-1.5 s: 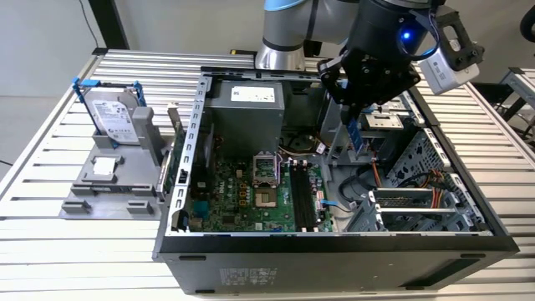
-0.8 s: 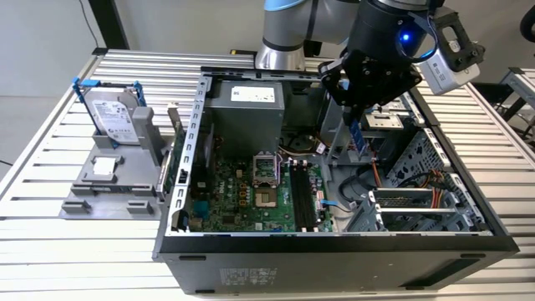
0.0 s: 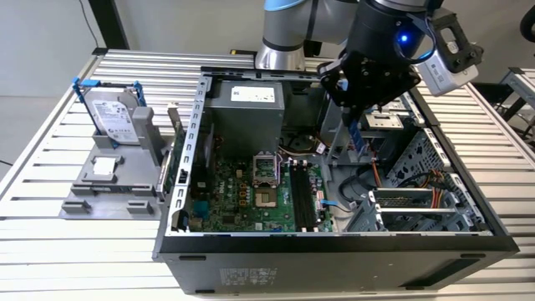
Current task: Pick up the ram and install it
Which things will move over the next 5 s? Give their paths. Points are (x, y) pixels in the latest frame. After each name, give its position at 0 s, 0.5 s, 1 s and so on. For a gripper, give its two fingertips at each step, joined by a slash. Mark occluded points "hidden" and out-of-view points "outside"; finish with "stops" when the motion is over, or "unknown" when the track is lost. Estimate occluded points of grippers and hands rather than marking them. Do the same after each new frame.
RAM stick: (351, 121) (350, 122) (348, 124) (347, 125) (347, 126) (346, 128) (345, 130) (344, 134) (342, 137) (340, 141) (338, 145)
gripper: (349, 121)/(349, 121) (348, 122)/(348, 122) (346, 124)/(346, 124) (345, 125)/(345, 125) (345, 125)/(345, 125) (344, 126)/(344, 126) (343, 128)/(343, 128) (342, 132)/(342, 132) (341, 135)/(341, 135) (340, 140)/(340, 140) (338, 144)/(338, 144)

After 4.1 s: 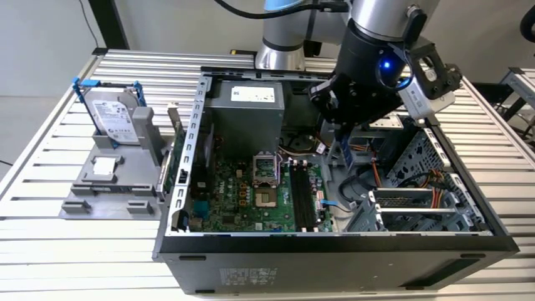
RAM stick: (342, 138) (340, 142) (338, 146) (336, 150) (334, 155) (331, 159) (329, 162) (329, 164) (328, 165) (326, 168) (324, 172)
gripper: (341, 136)/(341, 136) (340, 141)/(340, 141) (338, 145)/(338, 145) (336, 149)/(336, 149) (333, 153)/(333, 153) (331, 157)/(331, 157) (330, 160)/(330, 160) (330, 160)/(330, 160) (328, 163)/(328, 163) (326, 166)/(326, 166) (323, 170)/(323, 170)

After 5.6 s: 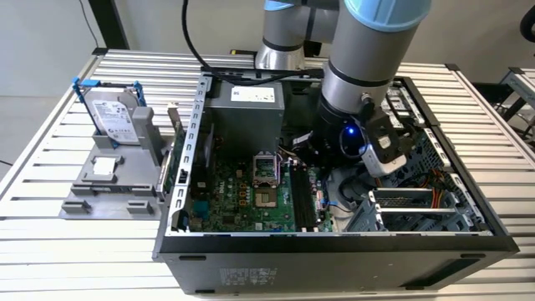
RAM stick: (323, 178) (321, 182) (320, 185) (318, 188) (316, 189) (315, 190) stops
gripper: (322, 177)/(322, 177) (321, 181)/(321, 181) (320, 185)/(320, 185) (318, 187)/(318, 187) (316, 188)/(316, 188) (315, 189)/(315, 189) stops

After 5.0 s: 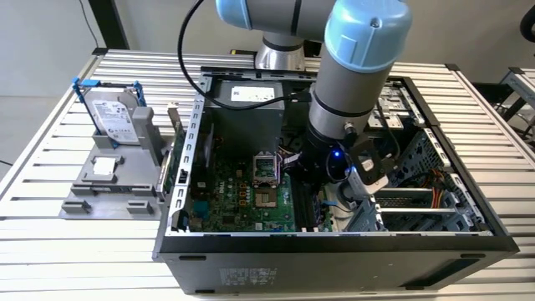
gripper: (313, 192)/(313, 192) (312, 192)/(312, 192) (312, 192)/(312, 192) (312, 192)/(312, 192) (311, 192)/(311, 192) (311, 192)/(311, 192) (310, 193)/(310, 193) (310, 194)/(310, 194) (334, 189)/(288, 190) (335, 189)/(289, 189) (338, 182)/(290, 182)

